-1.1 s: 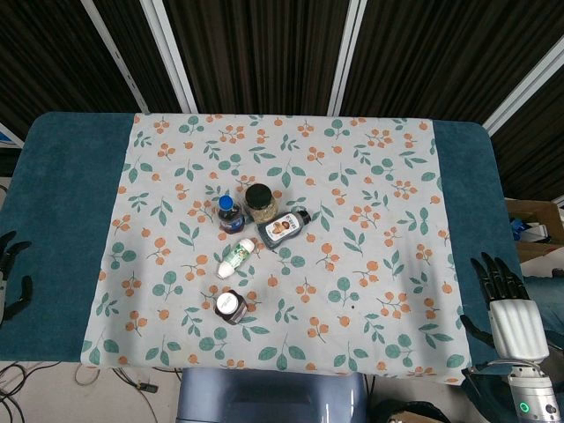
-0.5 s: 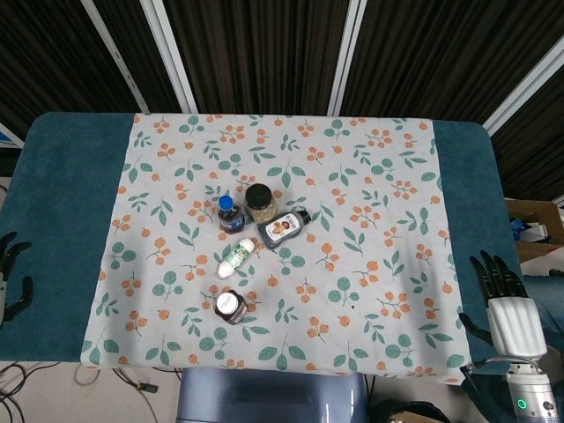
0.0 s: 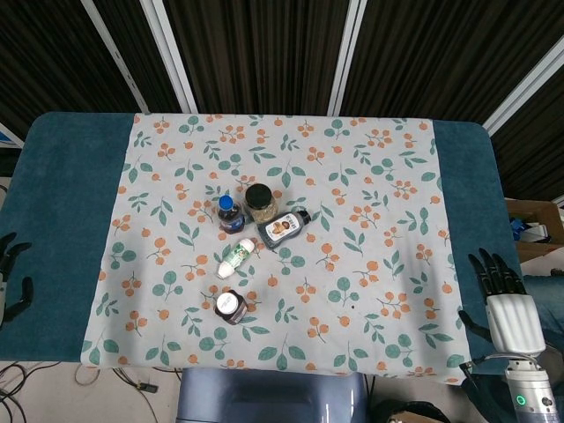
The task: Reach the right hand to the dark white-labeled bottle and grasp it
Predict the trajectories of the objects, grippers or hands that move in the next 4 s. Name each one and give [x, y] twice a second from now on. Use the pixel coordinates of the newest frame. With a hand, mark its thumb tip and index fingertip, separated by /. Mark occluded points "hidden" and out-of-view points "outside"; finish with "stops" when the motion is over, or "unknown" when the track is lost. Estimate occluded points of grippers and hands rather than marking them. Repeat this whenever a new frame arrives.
dark bottle with white label: [283, 228] [283, 228] [283, 228] [283, 228] [283, 228] [281, 228] [279, 234] [288, 236] [302, 226]
right robot hand: [459, 312]/[469, 256] [435, 285]/[433, 226] [375, 258]/[364, 204] [336, 244]/[320, 193] [307, 246]/[289, 198] [296, 252]/[282, 206] [283, 253]/[268, 220] [288, 250]/[278, 221] [299, 240]/[293, 211]

